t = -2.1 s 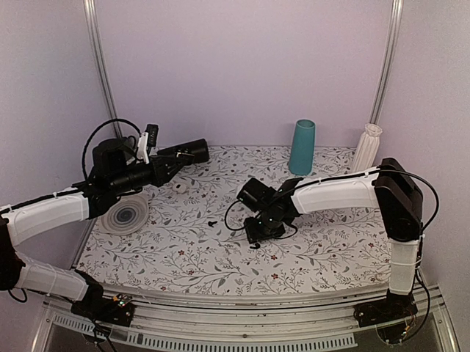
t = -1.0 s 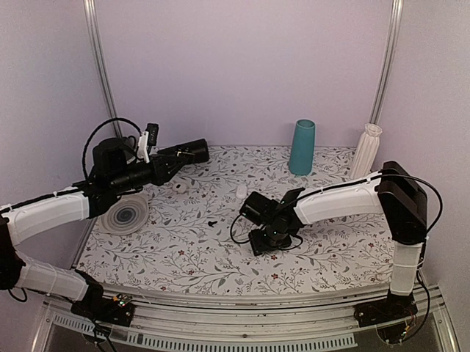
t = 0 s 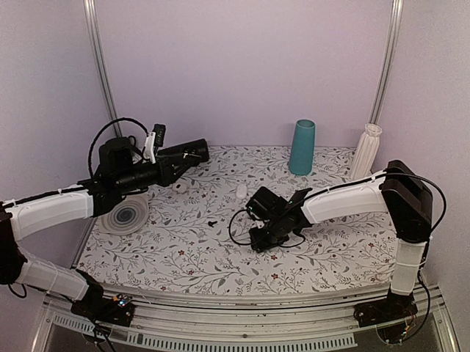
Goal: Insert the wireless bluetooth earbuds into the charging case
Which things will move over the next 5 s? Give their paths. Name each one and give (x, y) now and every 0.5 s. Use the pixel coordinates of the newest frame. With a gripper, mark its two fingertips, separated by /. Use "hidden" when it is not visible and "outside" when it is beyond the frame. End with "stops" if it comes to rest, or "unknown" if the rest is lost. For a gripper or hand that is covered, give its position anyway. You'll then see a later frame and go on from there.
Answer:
black earbud charging case: (192, 157) (195, 155) (195, 154) (196, 155) (203, 163) (217, 174) (228, 174) (238, 171) (240, 166) stops
robot's left gripper: (188, 162)/(191, 163) (192, 160)/(195, 160) (193, 160)/(196, 160) (193, 160)/(196, 160) (199, 169)/(202, 169) (214, 178)/(217, 179) (224, 184)/(227, 187) (234, 177)/(237, 180) (237, 173)/(240, 176) stops
robot's right gripper: (254, 246)/(263, 243) (256, 246)/(262, 243) (257, 245)/(261, 242) (258, 244)/(261, 242) (260, 232)/(263, 231) (255, 184)/(259, 183) (258, 164)/(261, 163) (256, 157)/(260, 156) (253, 159)/(257, 157) (253, 158)/(257, 157) (249, 162)/(253, 160)

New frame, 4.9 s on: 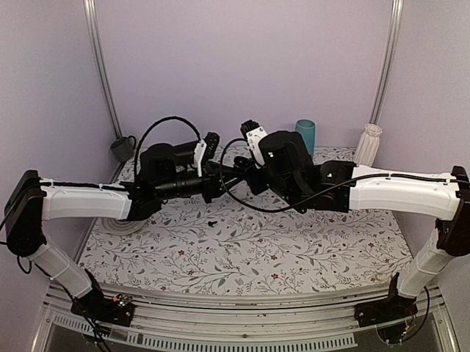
black earbud charging case: (242, 166) (243, 167) (244, 167) (243, 165) (242, 164) (242, 163) (241, 165) (241, 170) (240, 176) (240, 181) (239, 186)
robot's right gripper: (250, 161)/(253, 160) (249, 164)/(253, 162) (249, 163)/(253, 161) (247, 162)/(253, 160) (246, 160)/(252, 158) (242, 158)/(249, 157) (241, 160)/(248, 159) (246, 157)/(252, 157) (249, 153)/(256, 153) (254, 149)/(260, 150) (255, 148)/(262, 149)

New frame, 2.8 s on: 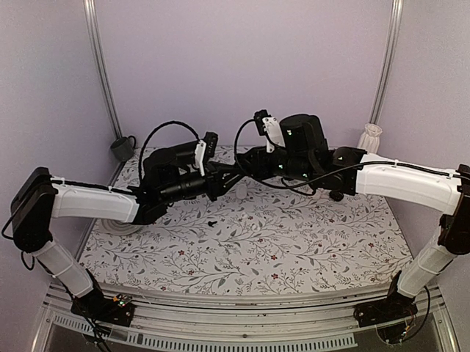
black earbud charging case: (242, 163) (241, 168) (241, 173) (240, 178) (240, 183) (239, 188) (239, 194) (238, 199) (238, 204) (237, 209) (237, 214)
robot's left gripper: (240, 169)/(243, 171) (240, 169)/(243, 171) (241, 164)/(243, 166) (240, 164)/(242, 167) (240, 165)/(242, 168) (239, 166)/(242, 169) (241, 168)/(243, 171) (238, 169)/(240, 172) (239, 171)/(241, 175) (238, 182)/(241, 185) (231, 214)/(234, 217)
robot's right gripper: (241, 160)/(247, 158) (244, 159)/(250, 159) (248, 154)/(255, 154) (252, 152)/(259, 152) (255, 149)/(261, 150) (254, 145)/(261, 147) (250, 152)/(259, 154) (250, 155)/(261, 158) (253, 149)/(260, 152) (254, 176)/(261, 179) (254, 211)/(261, 214)

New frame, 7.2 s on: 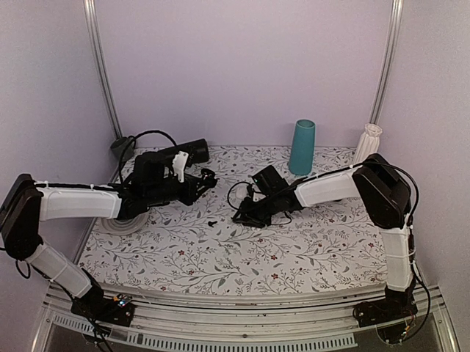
robot's right gripper: (234, 219)/(243, 223) (232, 214)/(241, 218) (229, 215)/(241, 215) (228, 223)/(238, 220) (234, 223)/(244, 218) (240, 228)/(249, 220) (237, 230)/(243, 222) (236, 226)/(242, 218) (235, 224)/(239, 217) (236, 220)/(238, 217) (243, 221)/(246, 218)

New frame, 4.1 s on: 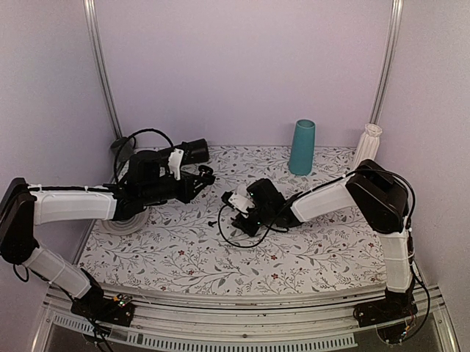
black earbud charging case: (206, 175) (208, 177) (209, 179) (211, 181) (212, 183) (214, 186) (215, 188) (217, 190) (218, 192) (220, 194) (221, 197)
robot's left gripper: (203, 180)/(207, 181) (203, 180)/(207, 181) (211, 176)/(214, 178) (221, 189)/(223, 193) (228, 200)/(230, 206) (231, 204)/(232, 210) (232, 205)/(233, 211) (233, 207)/(234, 213) stops
robot's right gripper: (235, 223)/(239, 217) (236, 220)/(238, 217) (244, 219)/(247, 216) (249, 209)/(251, 206) (247, 203)/(249, 200) (241, 204)/(243, 201) (240, 208)/(242, 205) stops

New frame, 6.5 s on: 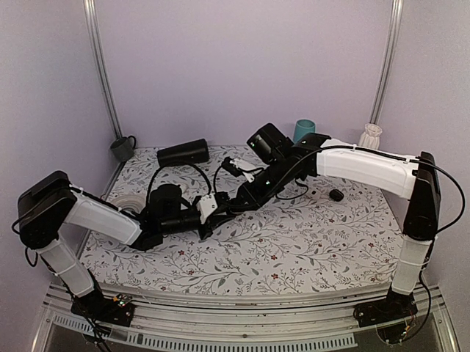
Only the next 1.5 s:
robot's right gripper: (234, 210)/(237, 208) (233, 208)/(236, 206) (232, 208)/(236, 207) (225, 205)/(230, 203)

